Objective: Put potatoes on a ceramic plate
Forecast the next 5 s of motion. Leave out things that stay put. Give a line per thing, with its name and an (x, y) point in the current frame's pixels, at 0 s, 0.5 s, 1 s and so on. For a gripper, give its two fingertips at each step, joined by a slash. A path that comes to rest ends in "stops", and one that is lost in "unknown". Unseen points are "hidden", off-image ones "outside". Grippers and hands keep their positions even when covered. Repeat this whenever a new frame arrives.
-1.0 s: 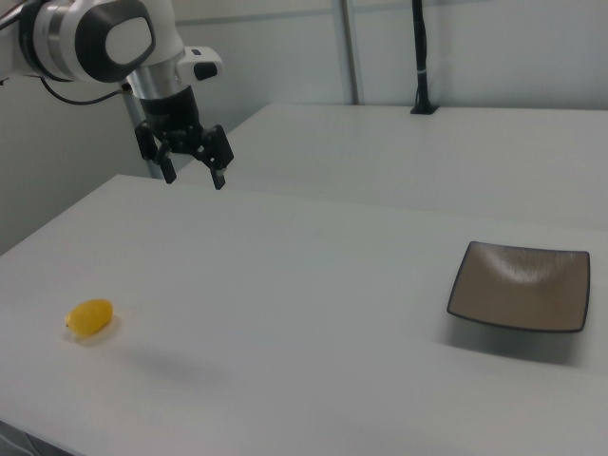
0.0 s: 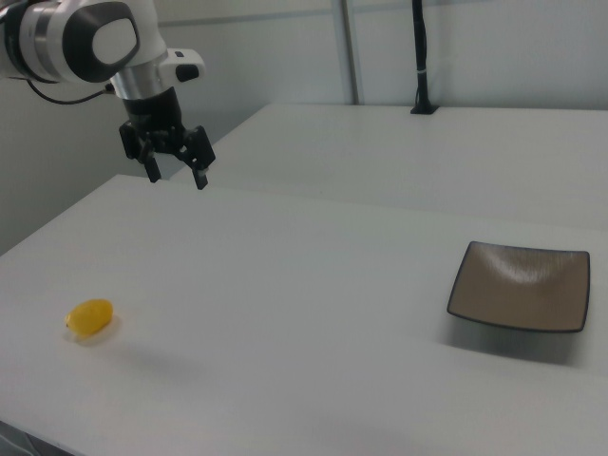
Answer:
yellow potato: (89, 317) (89, 317) (89, 317) (89, 317) (89, 317) (89, 317) (89, 317) (90, 318) (91, 318) (94, 304) (104, 264)
gripper: (203, 187)/(160, 181) (153, 191)/(116, 182) (93, 204)/(58, 196) (67, 233)/(34, 225) (78, 265)/(47, 257) (89, 292)/(64, 281) (99, 315)/(76, 305) (102, 326)/(79, 315) (107, 328)/(88, 321) (110, 320)/(93, 315) (116, 272)/(98, 266)

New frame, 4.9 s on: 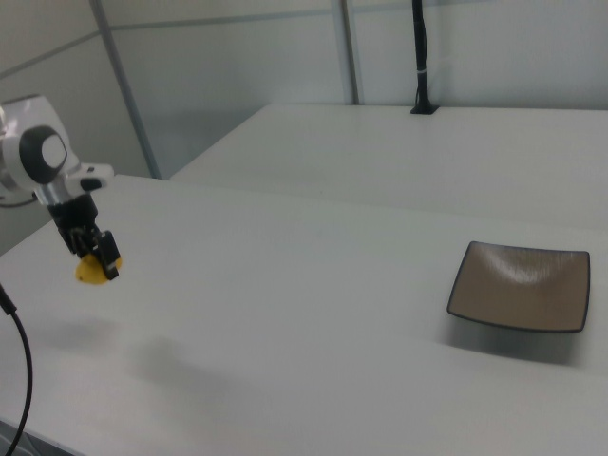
yellow potato: (98, 267) (143, 241) (189, 215) (278, 213) (369, 212) (420, 236) (469, 261) (518, 286) (518, 284) stops
gripper: (114, 279)/(97, 273) (150, 239)/(129, 232) (211, 226)/(184, 221) (300, 220)/(270, 217) (391, 220)/(360, 218) (478, 228)/(446, 226) (511, 257)/(480, 254) (539, 272)/(500, 268) (528, 241)/(481, 238) (412, 194)/(363, 191) (288, 181)/(242, 172)

